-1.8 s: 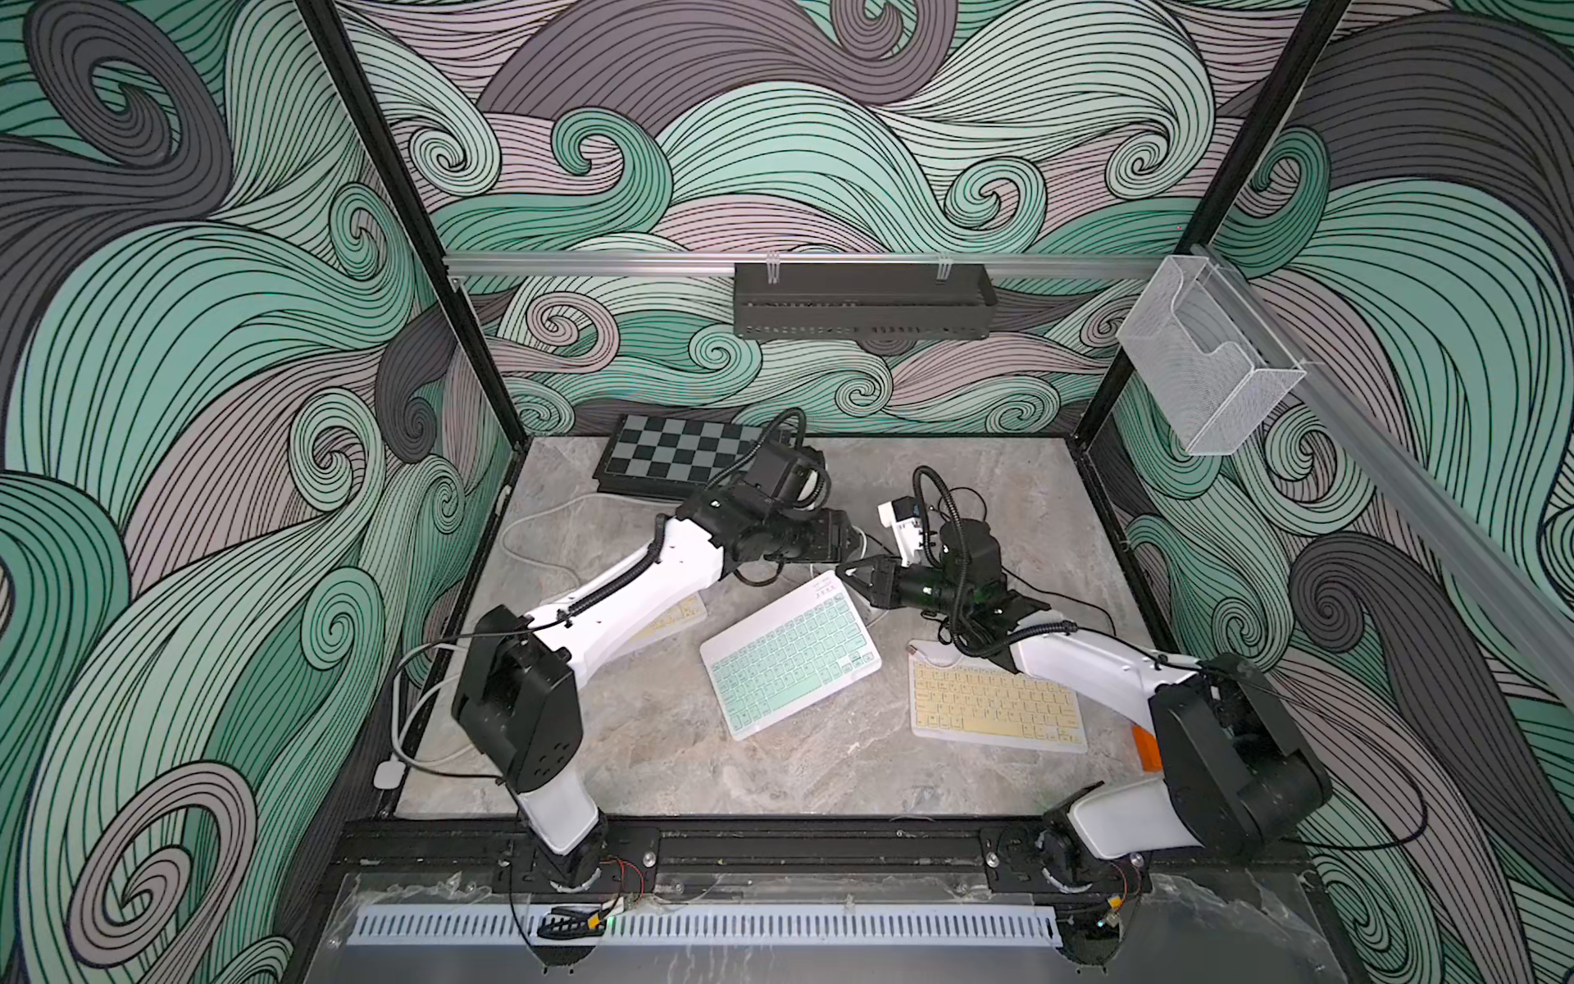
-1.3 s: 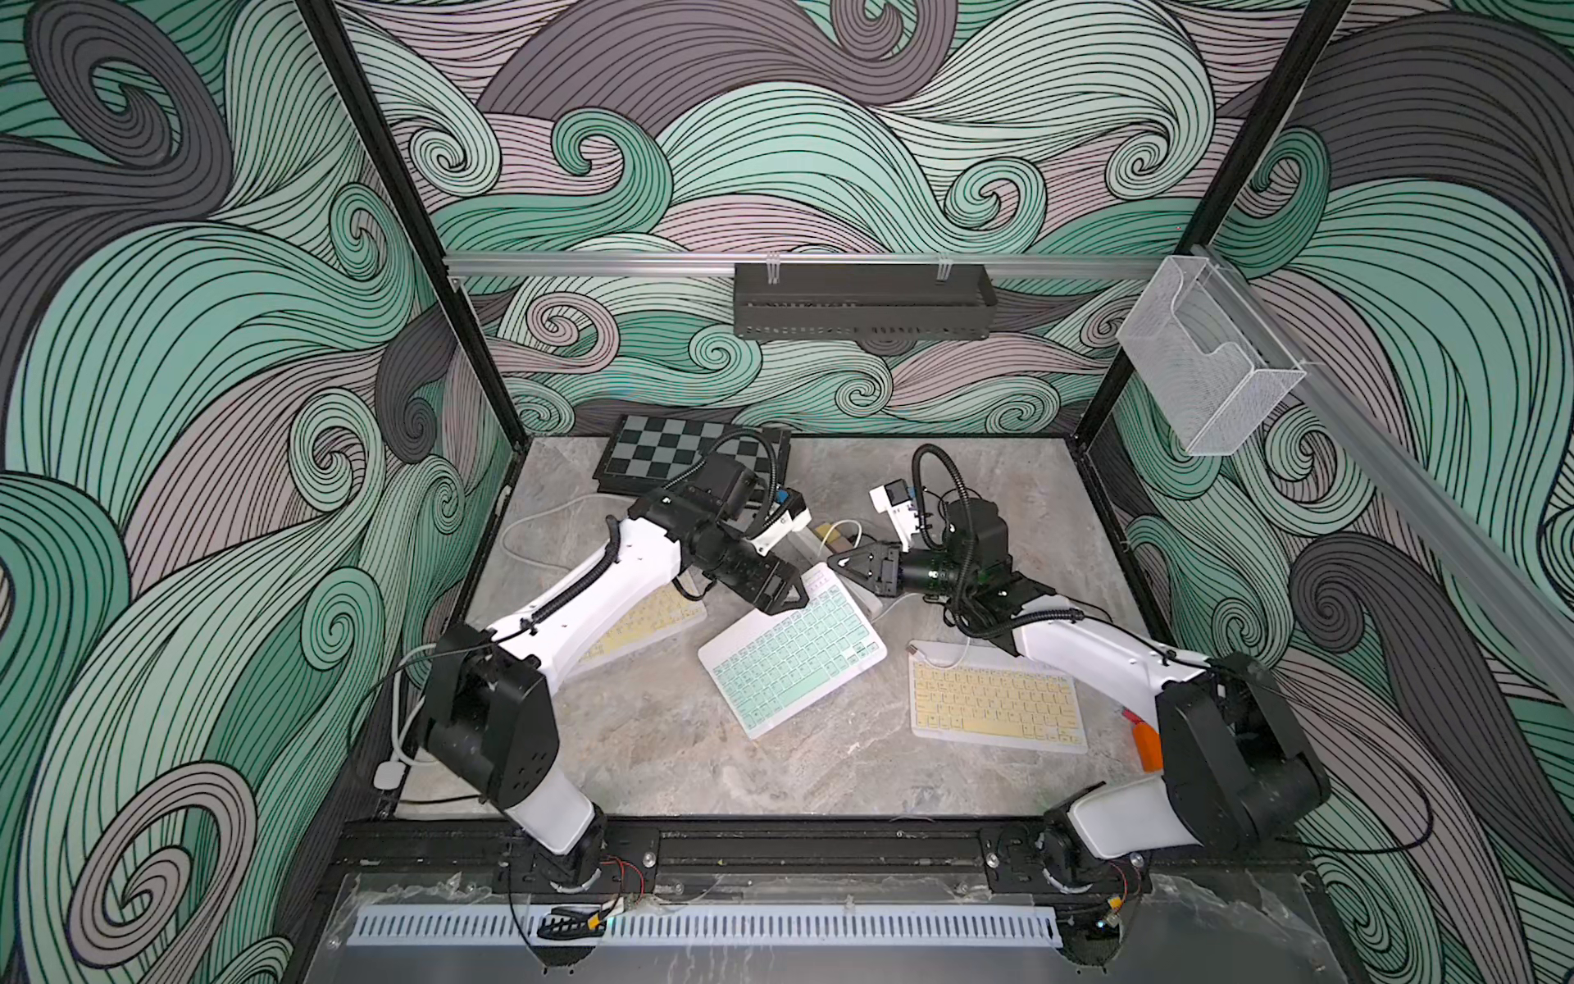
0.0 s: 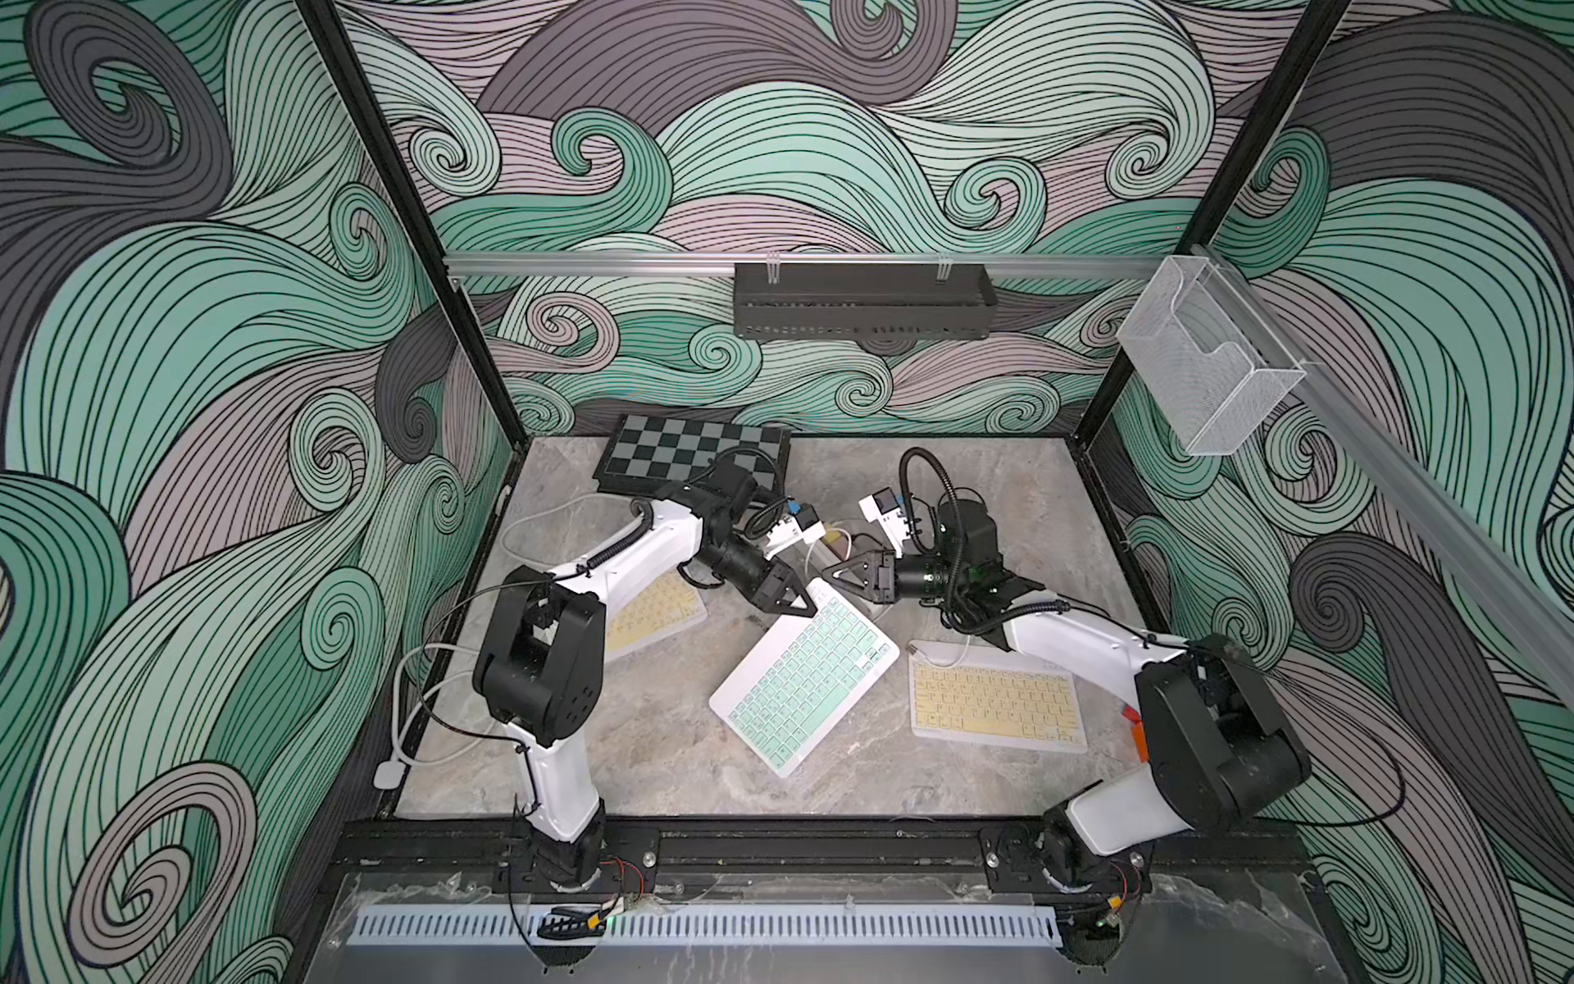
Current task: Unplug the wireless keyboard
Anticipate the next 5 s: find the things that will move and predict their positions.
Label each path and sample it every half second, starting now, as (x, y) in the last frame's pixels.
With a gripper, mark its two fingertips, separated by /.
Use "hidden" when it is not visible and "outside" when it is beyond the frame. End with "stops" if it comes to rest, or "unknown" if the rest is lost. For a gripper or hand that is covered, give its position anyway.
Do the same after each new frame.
mint green keyboard: (804, 676) (812, 679) (822, 669) (828, 667) (829, 667) (831, 669) (827, 657) (822, 646) (823, 643) (804, 663) (777, 671)
white charging cable: (836, 566) (836, 566) (836, 560) (836, 556) (836, 556) (836, 556) (842, 554) (848, 552) (850, 551) (859, 540) (864, 536)
robot's right gripper: (823, 574)/(824, 574) (823, 573)/(825, 573) (830, 550)/(832, 548) (830, 551)/(830, 550) (829, 554)/(829, 553) (830, 553)/(830, 552) (839, 547)/(839, 547) (849, 538)/(849, 538) (852, 533)/(852, 533) (876, 475)/(876, 474) (875, 483)/(875, 483)

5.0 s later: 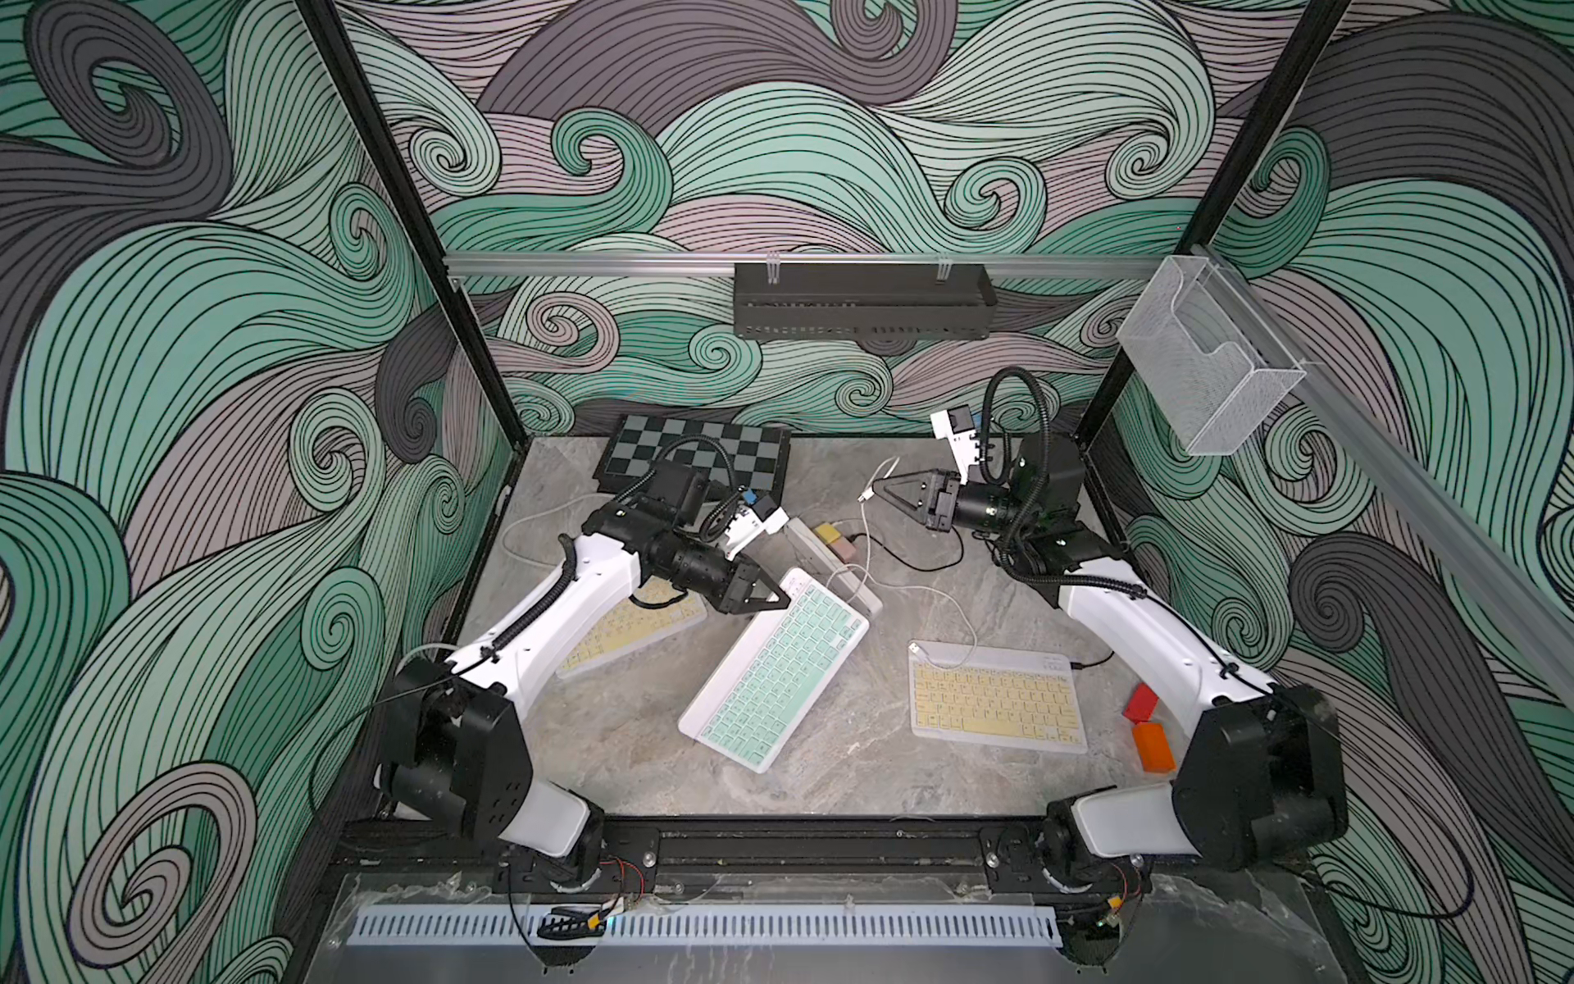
mint green keyboard: (775, 669) (736, 648) (719, 635) (723, 639) (729, 642) (727, 677) (727, 699) (730, 710) (735, 718) stops
white charging cable: (863, 536) (855, 543) (844, 560) (833, 586) stops
robot's left gripper: (786, 601)/(788, 603) (729, 582)/(731, 583) (715, 572)/(718, 572) (720, 576)/(722, 577) (730, 580)/(732, 581) (751, 614)/(753, 615) (769, 642)/(770, 644) (767, 648)/(770, 651) (754, 623)/(767, 635) (768, 652)/(786, 661) (775, 746)/(791, 754)
robot's right gripper: (875, 485)/(876, 485) (868, 485)/(869, 485) (853, 564)/(854, 564) (848, 613)/(859, 613) (849, 609)/(867, 608) (856, 597)/(876, 595) stops

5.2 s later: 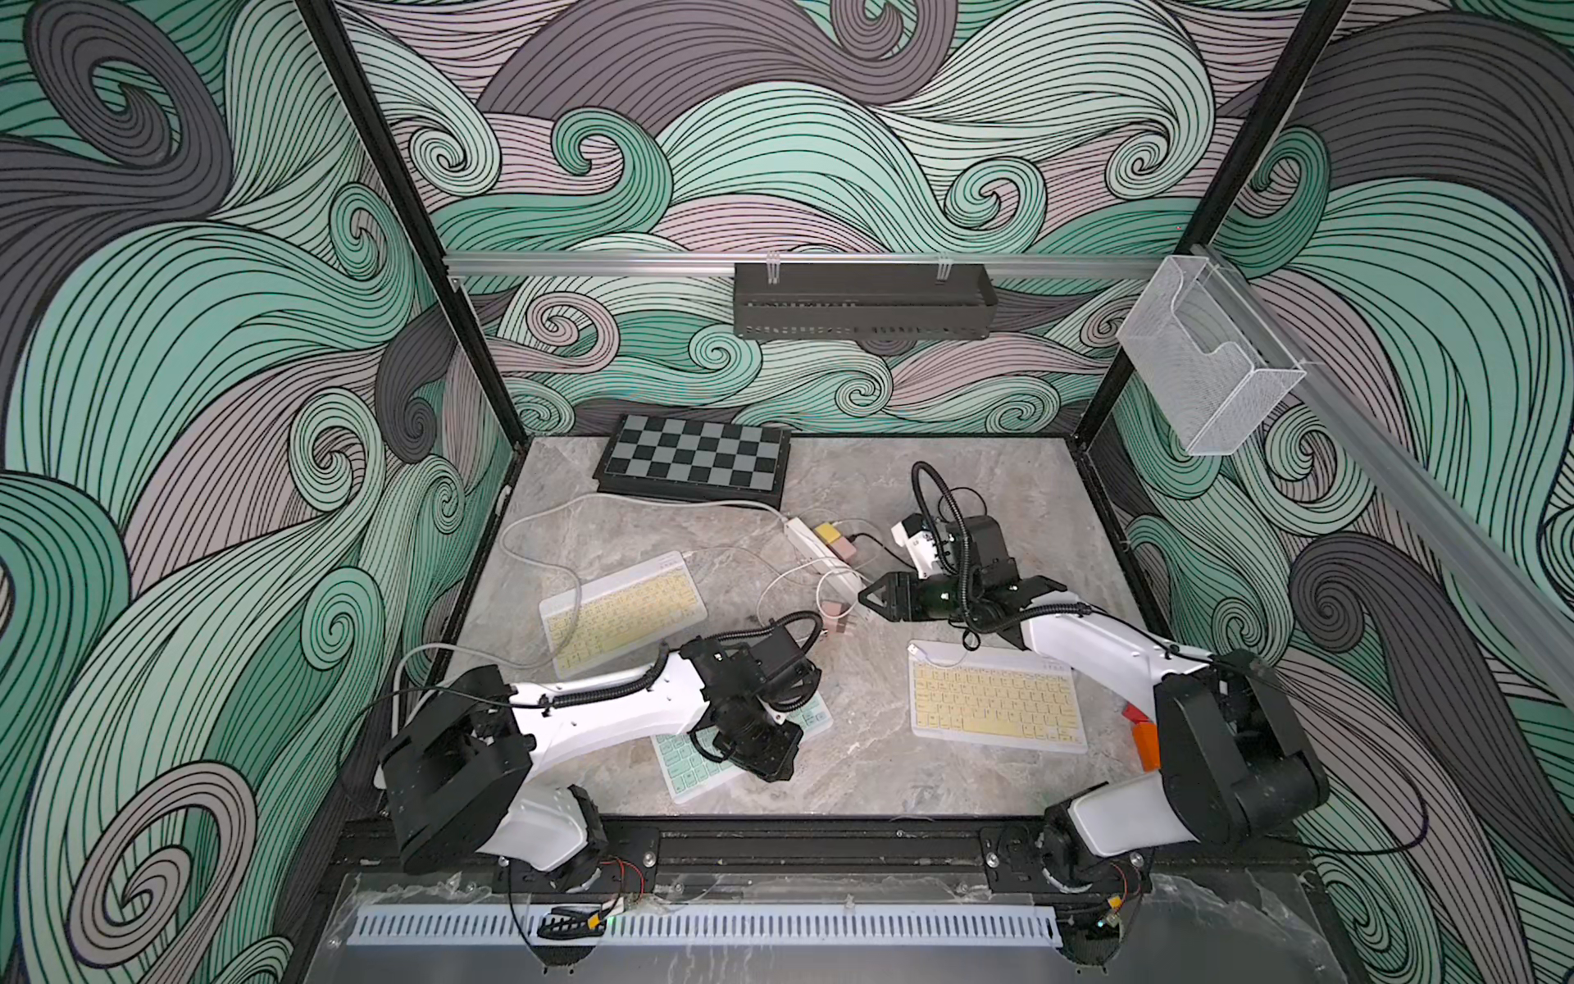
robot's left gripper: (779, 771)/(789, 775) (756, 777)/(766, 780) (709, 758)/(720, 760) (732, 662)/(757, 664) (757, 635)/(783, 637) (777, 625)/(800, 626) (802, 619)/(822, 617) (797, 581)/(818, 580) (733, 551)/(755, 555) (774, 529)/(801, 524) (793, 537)/(820, 527)

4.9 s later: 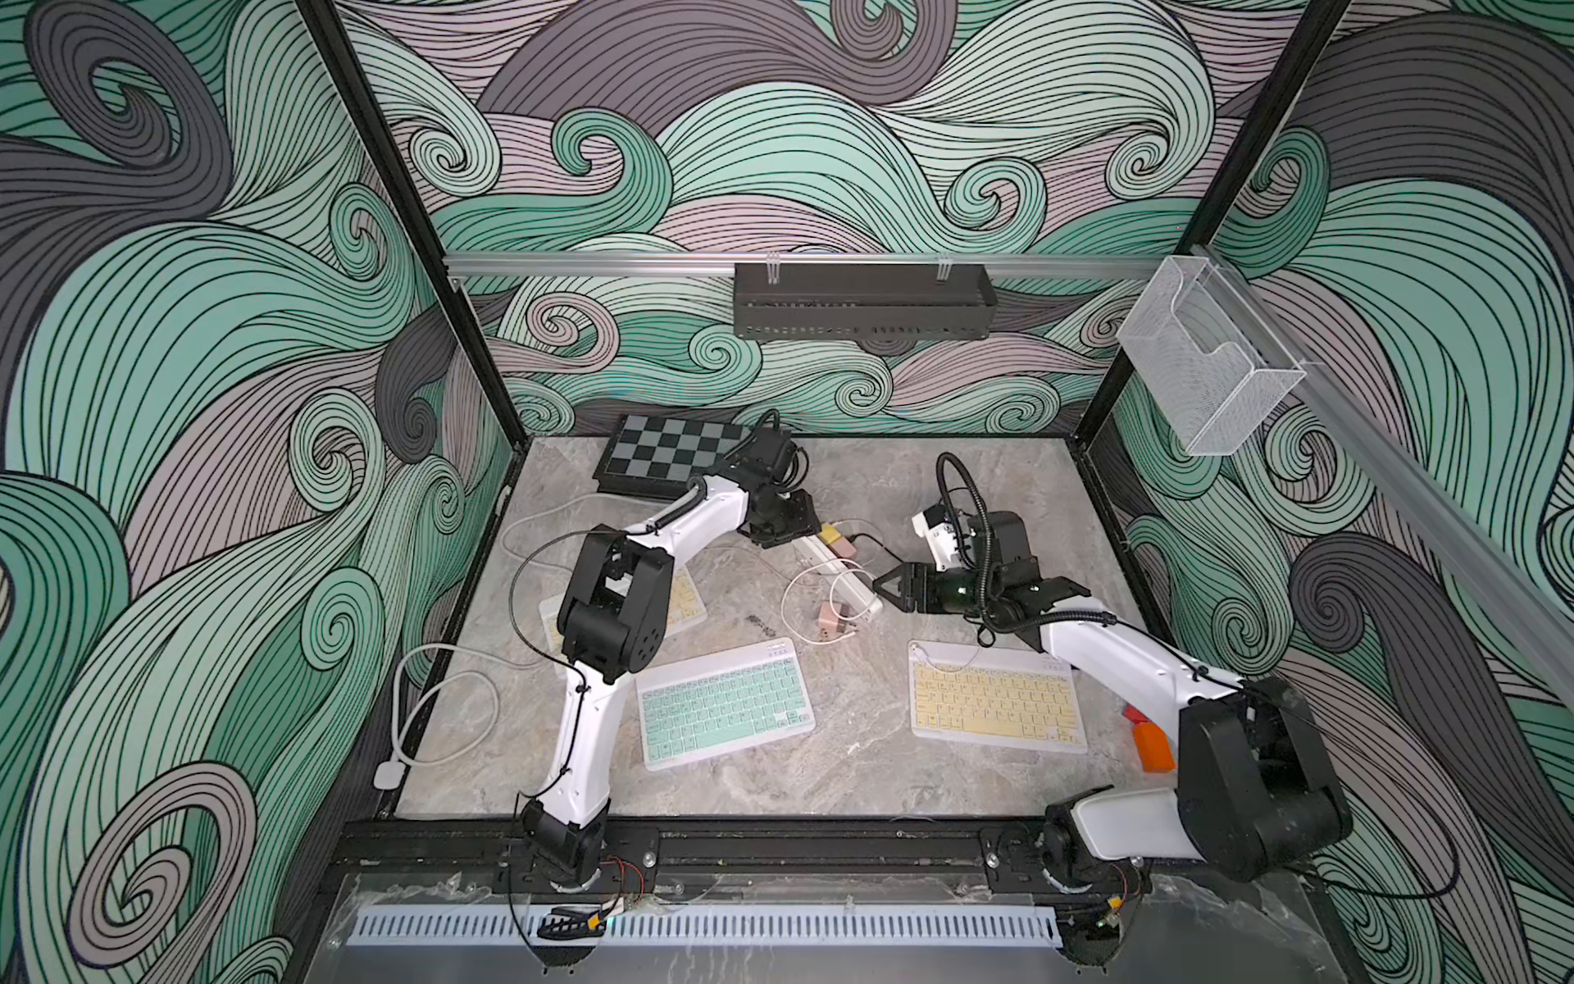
white power strip: (836, 571) (836, 571) (836, 573) (833, 573) (834, 525) (834, 478) (828, 482) (825, 484) (833, 482) (840, 472) (841, 469)
pink charger with black cable: (841, 549) (841, 549) (849, 549) (847, 543) (846, 497) (844, 454) (837, 457) (836, 461) (844, 457) (850, 447) (853, 445)
yellow charger: (829, 534) (829, 534) (839, 531) (837, 524) (834, 476) (829, 431) (823, 433) (821, 436) (829, 432) (834, 422) (838, 420)
robot's left gripper: (792, 537)/(820, 528) (794, 547)/(824, 535) (805, 538)/(821, 530) (808, 532)/(820, 524) (806, 482)/(815, 475) (799, 440)/(807, 433) (792, 444)/(800, 437) (786, 447)/(794, 439) (800, 442)/(807, 435) (804, 432)/(810, 425) (807, 429)/(813, 423)
robot's right gripper: (873, 586)/(898, 587) (876, 588)/(900, 589) (876, 588)/(900, 589) (878, 585)/(902, 587) (881, 579)/(905, 581) (899, 562)/(924, 566) (912, 566)/(937, 574) (928, 536)/(949, 545) (893, 509)/(908, 510) (885, 496)/(898, 496) (885, 489)/(898, 488)

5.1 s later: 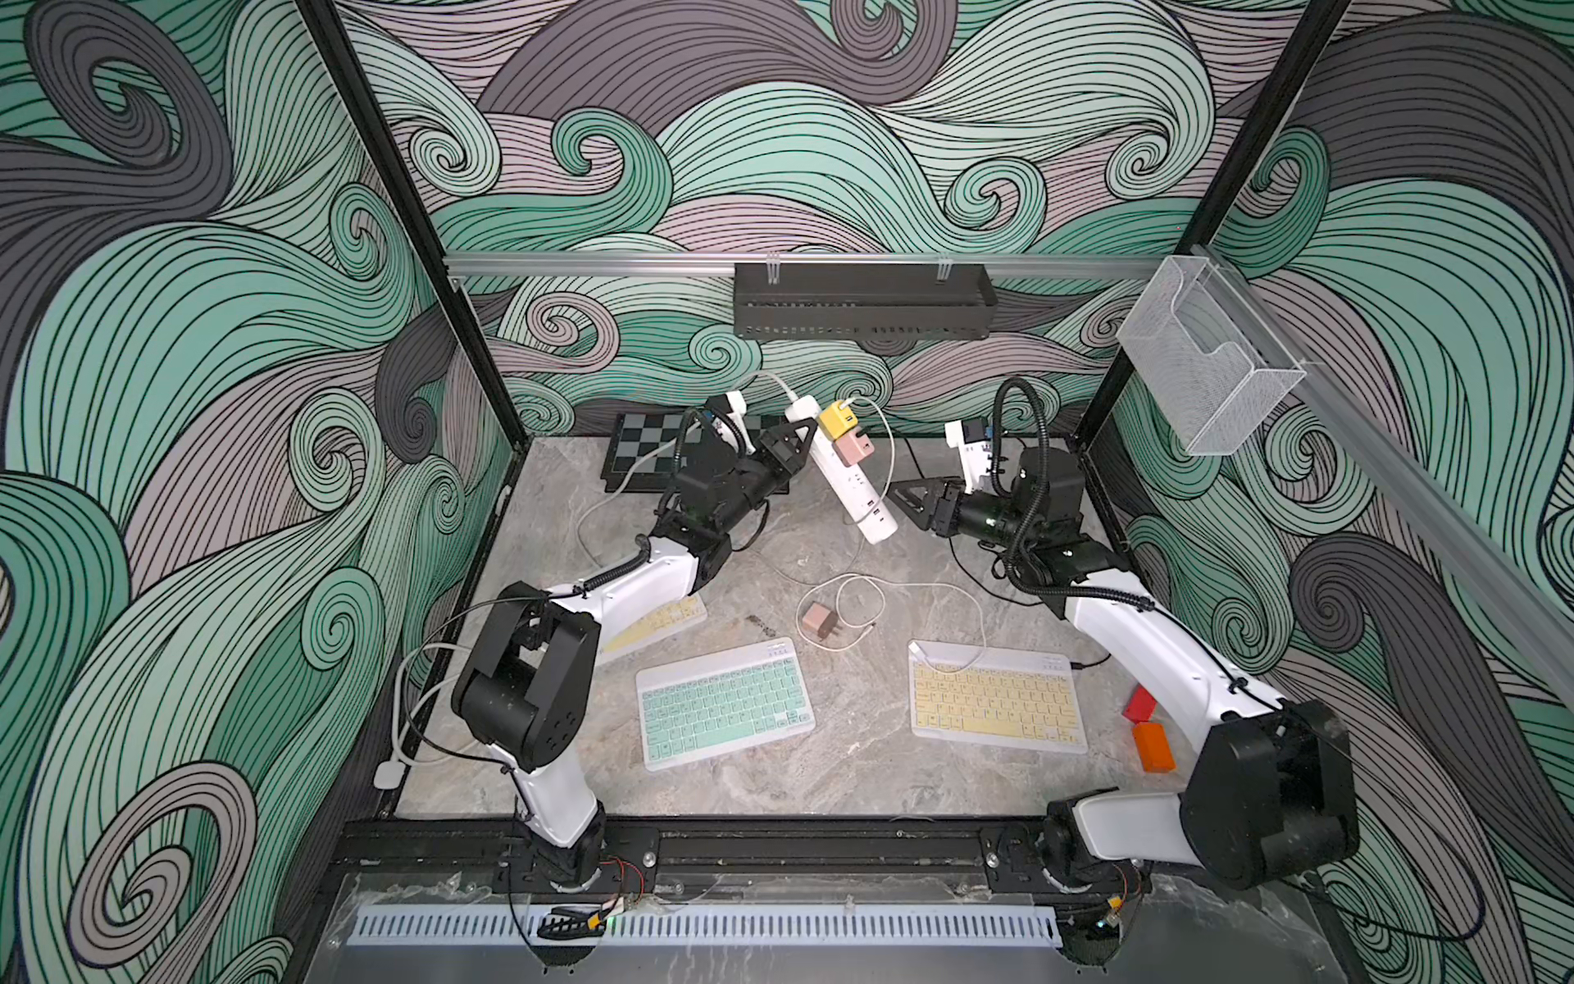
white power strip: (841, 470) (844, 470) (849, 477) (846, 479) (846, 495) (862, 499) (867, 507) (865, 502) (862, 503) (840, 509) (784, 516)
pink charger with black cable: (853, 445) (856, 448) (858, 453) (856, 455) (854, 467) (867, 470) (868, 478) (874, 472) (873, 474) (884, 469) (921, 447)
yellow charger: (839, 421) (841, 421) (846, 426) (842, 430) (839, 444) (852, 448) (853, 455) (859, 450) (858, 452) (833, 458) (774, 464)
robot's left gripper: (808, 430)/(814, 423) (810, 429)/(816, 423) (815, 436)/(822, 430) (813, 441)/(820, 434) (802, 457)/(810, 448) (815, 459)/(823, 451) (815, 466)/(824, 457) (816, 462)/(826, 454) (816, 458)/(828, 451) (812, 464)/(824, 456) (724, 485)/(734, 474)
robot's right gripper: (885, 488)/(898, 487) (874, 477)/(887, 476) (863, 465)/(876, 459) (856, 455)/(864, 450) (852, 467)/(861, 462) (873, 469)/(881, 465) (878, 473)/(885, 469) (881, 474)/(888, 471) (882, 474)/(888, 470) (879, 477)/(886, 473) (917, 449)/(924, 445)

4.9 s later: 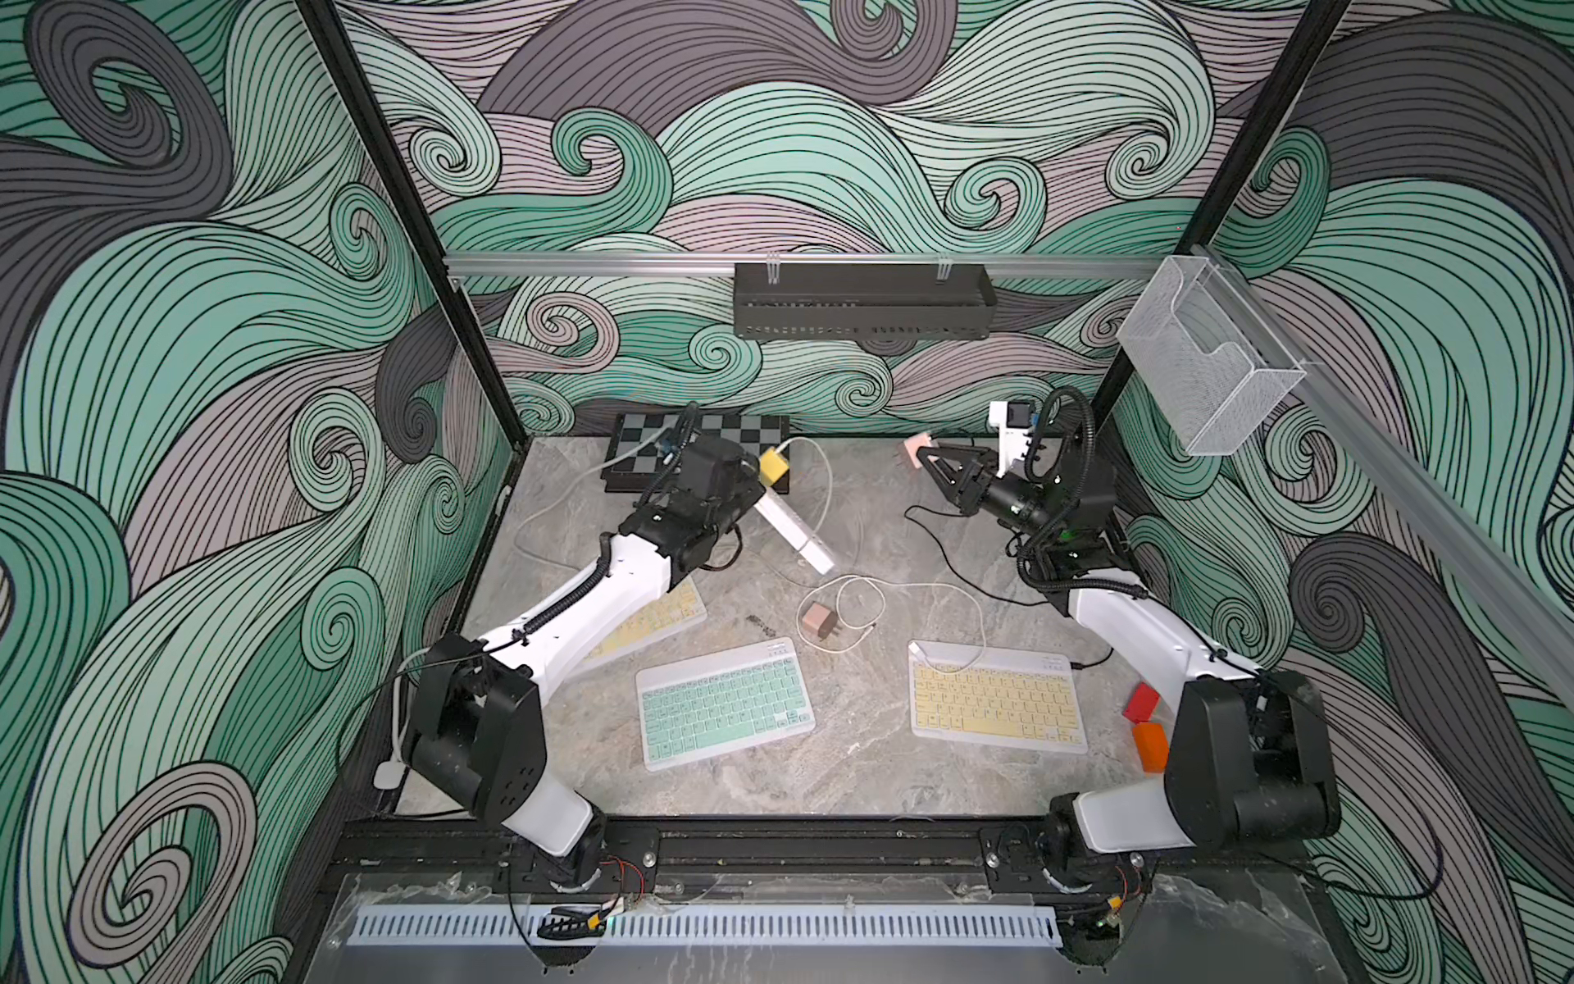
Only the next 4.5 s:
white power strip: (784, 517) (782, 512) (780, 531) (790, 544) (804, 549) stops
pink charger with black cable: (920, 448) (925, 445) (949, 448) (940, 472) (935, 480) (926, 488) (911, 488) (893, 487) (893, 493) (895, 510)
yellow charger: (775, 465) (770, 460) (770, 490) (782, 502) (792, 517) (792, 517) hidden hidden hidden hidden
robot's left gripper: (741, 483)/(751, 473) (735, 479)/(745, 469) (741, 504)/(750, 495) (756, 517)/(764, 508) (756, 529)/(766, 516) (759, 516)/(772, 502) (856, 517)/(873, 513) (886, 512)/(900, 517) (887, 507)/(901, 510) (867, 527)/(884, 528)
robot's right gripper: (918, 451)/(925, 447) (926, 447)/(934, 444) (950, 449)/(959, 451) (941, 474)/(949, 476) (936, 480)/(944, 482) (928, 486)/(935, 488) (902, 498)/(904, 501) (897, 489)/(898, 494) (900, 483)/(900, 488) (899, 498)/(903, 503)

